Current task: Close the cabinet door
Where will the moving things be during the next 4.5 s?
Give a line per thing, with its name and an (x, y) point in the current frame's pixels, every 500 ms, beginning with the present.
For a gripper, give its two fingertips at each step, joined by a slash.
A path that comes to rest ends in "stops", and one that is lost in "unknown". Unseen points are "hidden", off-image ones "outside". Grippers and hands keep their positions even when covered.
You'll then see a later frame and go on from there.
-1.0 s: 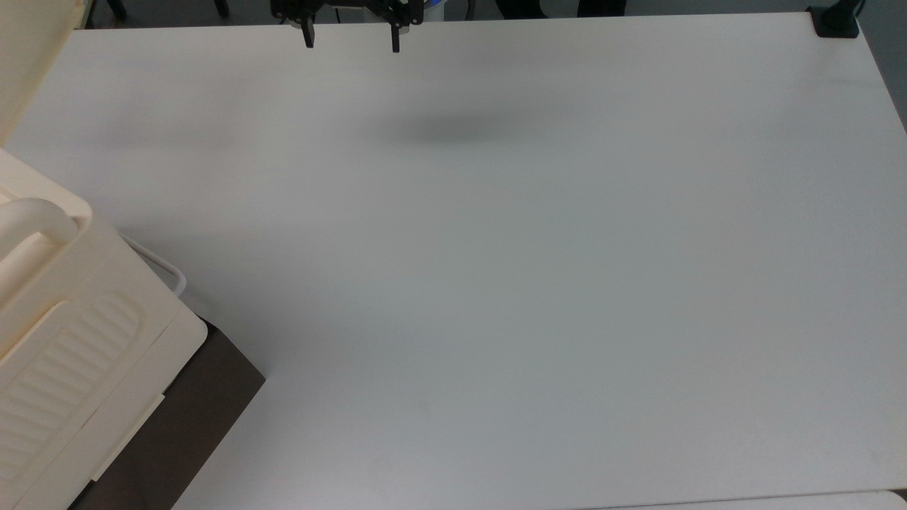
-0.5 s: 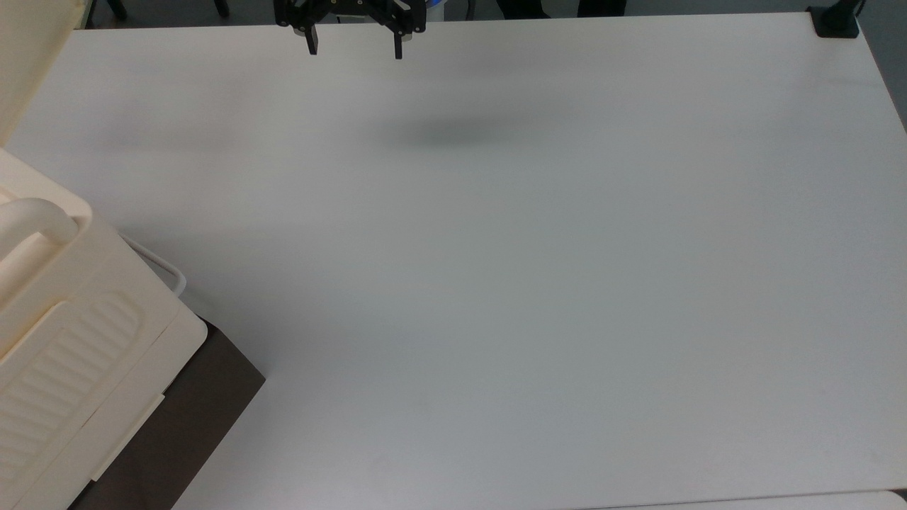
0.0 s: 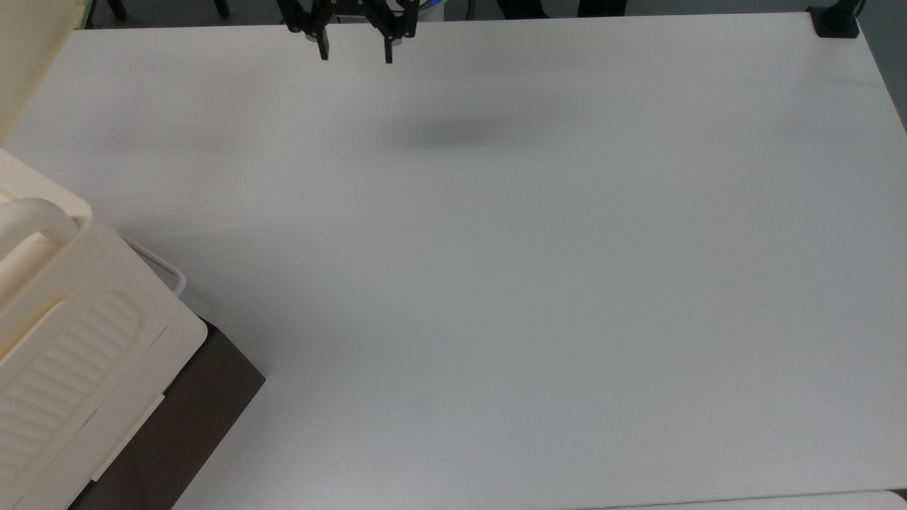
tan cabinet door: (28, 60) (28, 60) (28, 60) (28, 60) (28, 60) (46, 62) (103, 183) (129, 244) stops
gripper: (326, 54)/(388, 57) (343, 56)/(344, 56) outside outside outside outside (61, 54)/(62, 54) (164, 112)/(164, 112) (334, 109)/(335, 109) (353, 89)/(371, 89)

